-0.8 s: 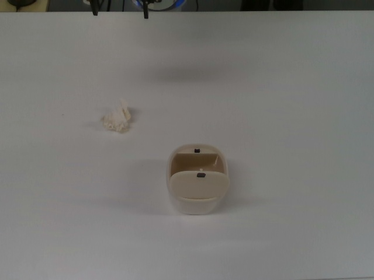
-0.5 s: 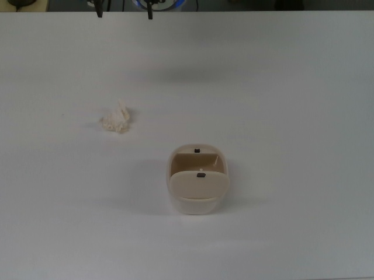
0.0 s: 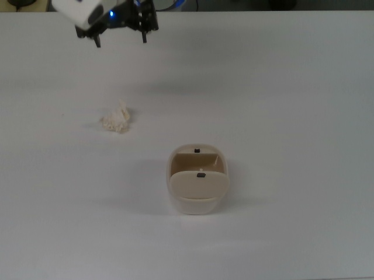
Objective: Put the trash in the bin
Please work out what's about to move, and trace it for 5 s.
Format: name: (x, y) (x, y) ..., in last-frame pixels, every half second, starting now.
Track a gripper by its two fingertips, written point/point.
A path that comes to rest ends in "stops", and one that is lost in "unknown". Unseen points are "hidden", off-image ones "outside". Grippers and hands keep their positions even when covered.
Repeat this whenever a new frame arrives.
crumpled white tissue: (117, 119) (117, 119) (117, 119) (115, 119) (106, 120) (152, 132) (191, 152) (210, 168) hidden hidden hidden
black two-finger robot gripper: (99, 47)/(145, 43) (98, 90)/(139, 86) (104, 107)/(127, 104) (116, 110)/(122, 108) (110, 107)/(116, 106) (157, 119)/(162, 117) (195, 139)/(202, 137) (195, 153)/(214, 149) (146, 114)/(189, 107) (93, 23)/(146, 22) (77, 8)/(127, 11)

